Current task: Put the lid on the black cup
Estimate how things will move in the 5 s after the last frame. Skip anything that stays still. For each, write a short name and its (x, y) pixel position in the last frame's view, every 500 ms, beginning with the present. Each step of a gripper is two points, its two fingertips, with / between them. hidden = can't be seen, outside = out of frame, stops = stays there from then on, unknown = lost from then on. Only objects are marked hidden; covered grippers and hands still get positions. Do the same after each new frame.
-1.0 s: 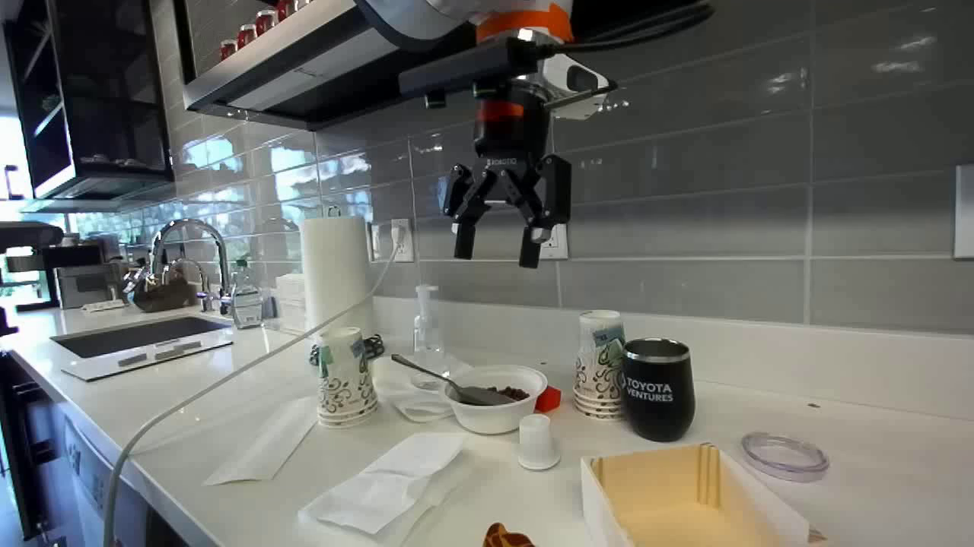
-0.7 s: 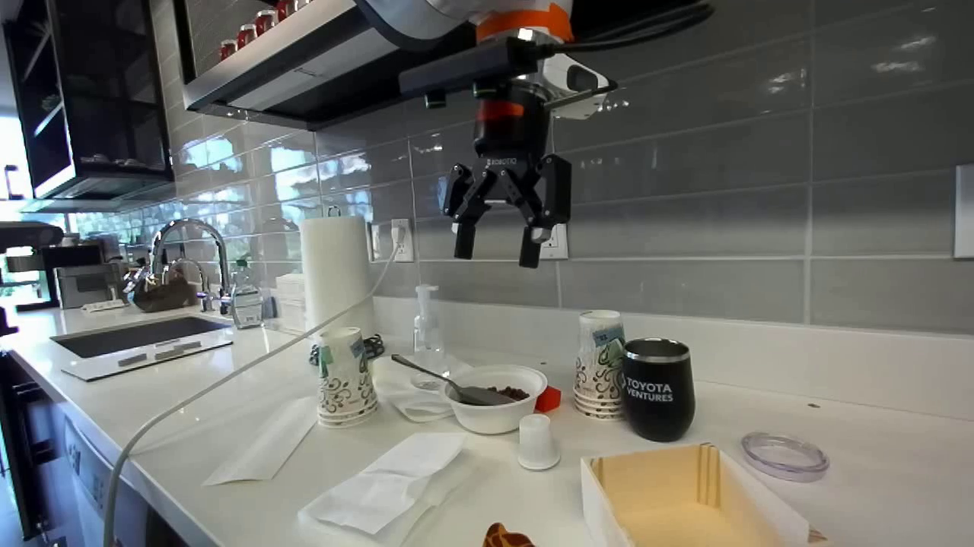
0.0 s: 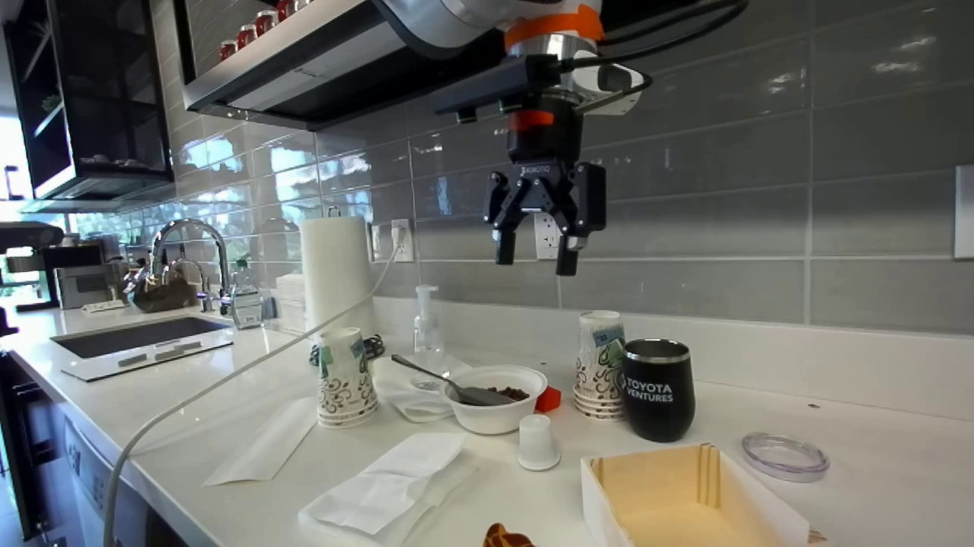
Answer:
clear plastic lid: (785, 456) (785, 456) (785, 456) (785, 456) (785, 456) (785, 456) (785, 456) (787, 456) (788, 448) (792, 406) (758, 365)
gripper: (564, 276)/(507, 265) (660, 293)/(605, 277) (719, 328)/(670, 306) (767, 375)/(721, 344) (800, 431)/(754, 393) (801, 465)/(759, 423) (804, 477)/(762, 434) (803, 483)/(762, 439) (804, 475)/(765, 435) (812, 430)/(771, 394) (776, 387)/(736, 358)

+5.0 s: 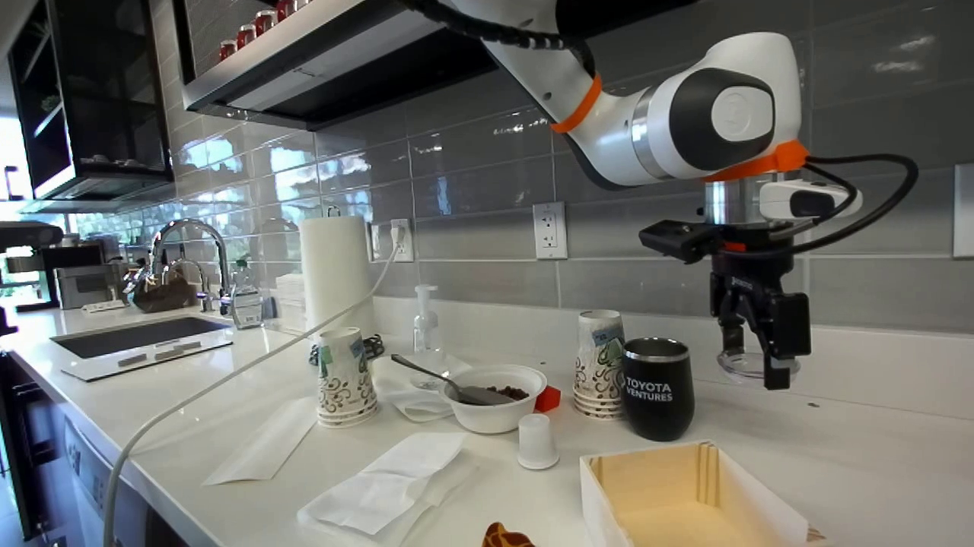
clear plastic lid: (758, 365) (713, 337) (672, 319) (639, 317) (642, 326) (646, 335) (653, 338) (655, 342) stops
gripper: (776, 387)/(736, 358) (735, 349)/(695, 325) (685, 334)/(647, 316) (658, 329)/(620, 314) (658, 334)/(621, 320) (662, 344)/(625, 328) (672, 346)/(634, 331) (673, 352)/(635, 336) stops

